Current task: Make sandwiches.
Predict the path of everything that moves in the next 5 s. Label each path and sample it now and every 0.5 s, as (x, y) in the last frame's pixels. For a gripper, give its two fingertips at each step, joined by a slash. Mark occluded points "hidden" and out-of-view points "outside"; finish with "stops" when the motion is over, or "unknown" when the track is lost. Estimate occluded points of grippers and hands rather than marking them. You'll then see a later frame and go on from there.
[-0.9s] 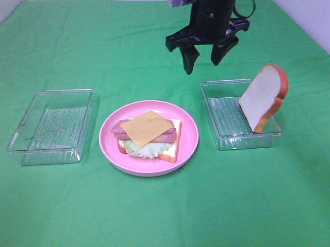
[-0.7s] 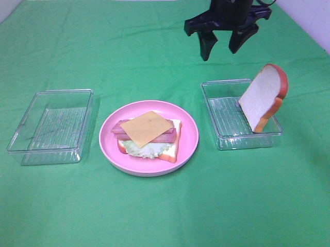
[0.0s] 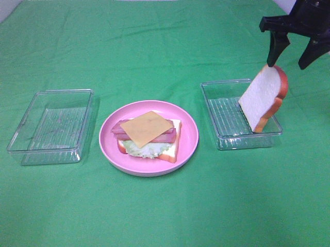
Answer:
white bread slice: (263, 98) (263, 98) (261, 97) (250, 69) (181, 86) (144, 108) (141, 121) (144, 126) stops
black gripper: (270, 66)/(302, 69) (258, 87)/(287, 91) (266, 90)/(280, 86) (258, 60)/(275, 58) (191, 80)/(208, 83) (153, 104)/(169, 108) (151, 116)/(172, 123) (156, 122)/(188, 132) (169, 125)/(207, 130) outside outside

